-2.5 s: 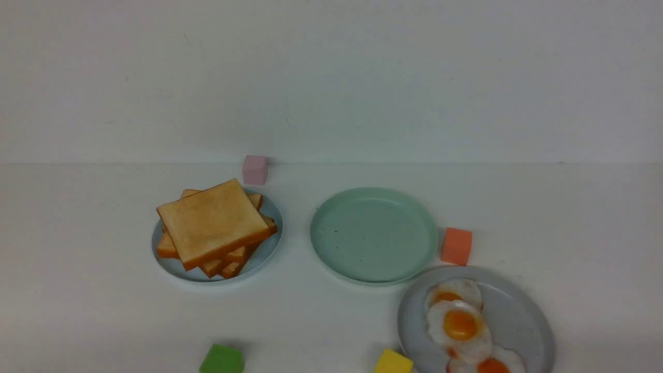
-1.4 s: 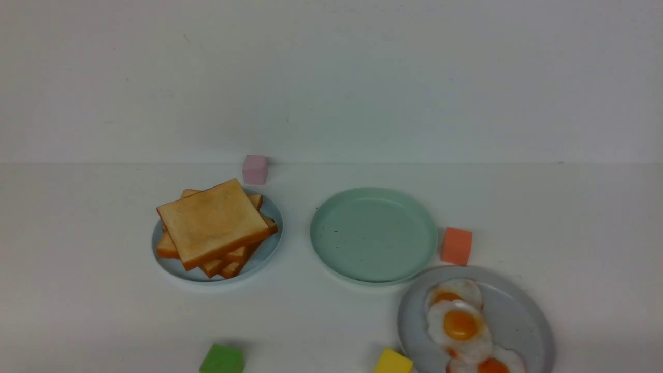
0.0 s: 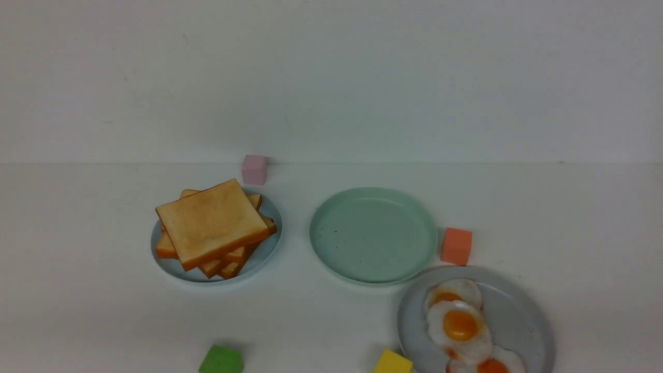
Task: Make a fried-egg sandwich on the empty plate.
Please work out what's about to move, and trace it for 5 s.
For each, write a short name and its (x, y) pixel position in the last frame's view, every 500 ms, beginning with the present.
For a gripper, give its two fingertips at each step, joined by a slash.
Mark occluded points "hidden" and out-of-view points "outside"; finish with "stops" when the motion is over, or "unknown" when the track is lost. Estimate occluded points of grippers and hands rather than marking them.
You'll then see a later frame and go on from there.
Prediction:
slice of toast: (212, 223) (212, 223) (212, 223) (212, 223) (212, 223) (213, 223) (213, 222) (213, 218) (238, 206) (358, 191) (375, 210)
robot's left gripper: outside outside (22, 211)/(47, 194) (155, 262)/(175, 246) (172, 262)/(195, 238) (174, 261)/(199, 238) (182, 270)/(205, 247) (190, 260)/(198, 252) (186, 231)/(192, 227) (329, 221)/(335, 219) (345, 241)/(350, 238)
robot's right gripper: outside outside outside (569, 315)/(589, 314) (563, 320)/(582, 318) (556, 327)/(575, 326) (553, 333)/(572, 333) (549, 342)/(567, 342) (554, 366)/(572, 362) (617, 333)/(640, 327) (625, 341)/(648, 335)

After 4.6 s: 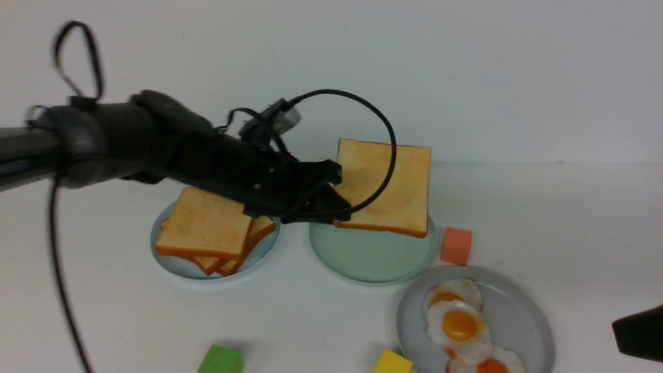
slice of toast: (382, 188) (374, 215) (370, 232) (369, 238) stops
fried egg: (459, 331) (459, 331) (459, 331) (459, 331) (459, 331) (459, 331) (457, 330) (454, 330) (459, 314) (465, 295) (439, 241)
robot's left gripper: (342, 215)/(347, 213) (343, 244)/(348, 241) (332, 256)/(356, 246) (270, 206)/(310, 199) (239, 196)/(240, 196) (293, 312)/(293, 313) (346, 337)/(346, 337) (349, 337)/(349, 337) (349, 338)/(349, 338) (341, 336)/(342, 338) (272, 269)/(273, 270)
robot's right gripper: (621, 337)/(643, 332) (625, 341)/(648, 335) (625, 341)/(648, 335) (612, 322)/(650, 318) (517, 297)/(548, 296) (491, 322)/(517, 327) (479, 305)/(504, 311) (465, 325)/(487, 331) (472, 330)/(476, 331) (489, 303)/(493, 303) (443, 224)/(448, 225)

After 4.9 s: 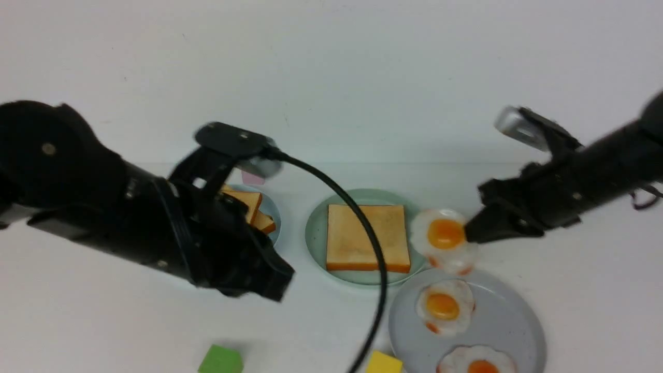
slice of toast: (209, 223) (209, 223) (209, 223) (209, 223) (209, 223) (209, 223) (209, 223) (209, 223) (216, 223) (223, 221) (264, 223)
fried egg: (444, 241) (418, 237) (391, 233) (370, 229) stops
robot's left gripper: (286, 280)/(287, 281) (264, 263)/(265, 263) (264, 265)/(265, 266) (246, 248)/(250, 249) (136, 231)/(169, 216) (141, 257)/(172, 238) (160, 259)/(187, 241) (162, 254)/(189, 236) (177, 250)/(186, 244) (166, 222)/(175, 216) (210, 230)/(214, 220)
robot's right gripper: (466, 234)/(471, 235) (392, 202)/(397, 203) (384, 215)/(395, 220) (419, 166)/(442, 165) (515, 185)/(515, 185) (495, 243)/(495, 243) (499, 254)/(500, 253) (500, 263)/(501, 261) (502, 269)/(504, 266) (508, 282)/(511, 279) (508, 284)/(512, 279)

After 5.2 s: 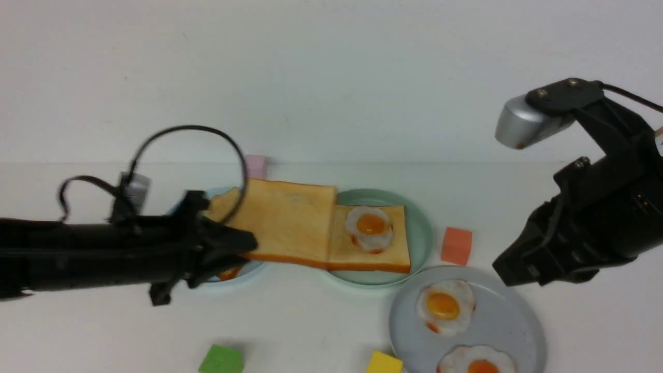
slice of toast: (281, 224) (345, 213) (361, 214) (365, 217) (375, 224) (383, 222) (383, 220) (381, 216) (378, 213) (374, 211) (370, 232)
robot's left gripper: (248, 252)/(252, 242) (322, 228)/(329, 219) (341, 249)/(347, 240) (340, 235)/(346, 226) (352, 249)/(358, 240) (351, 253)/(363, 233) (350, 249)/(363, 228) (345, 244)/(356, 230) (350, 236)/(350, 235) (339, 234)/(339, 234) (334, 259)/(335, 259)

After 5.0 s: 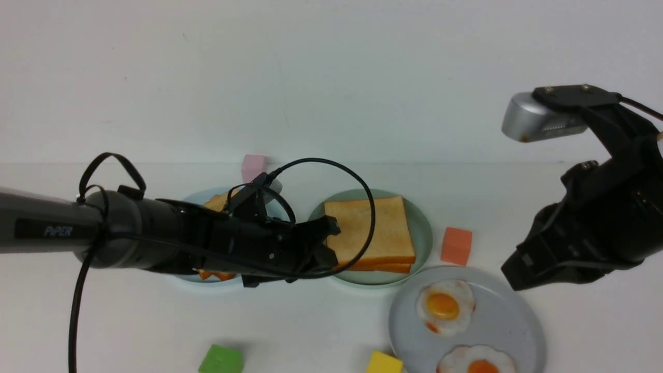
robot's left gripper: (334, 259)/(335, 259) (321, 247)/(341, 235) (235, 209)/(260, 197) (215, 275)/(215, 275) outside outside outside outside outside stops
robot's right gripper: (511, 275)/(512, 275) (511, 277)/(513, 276) (570, 215)/(573, 214) outside outside outside outside outside outside outside outside

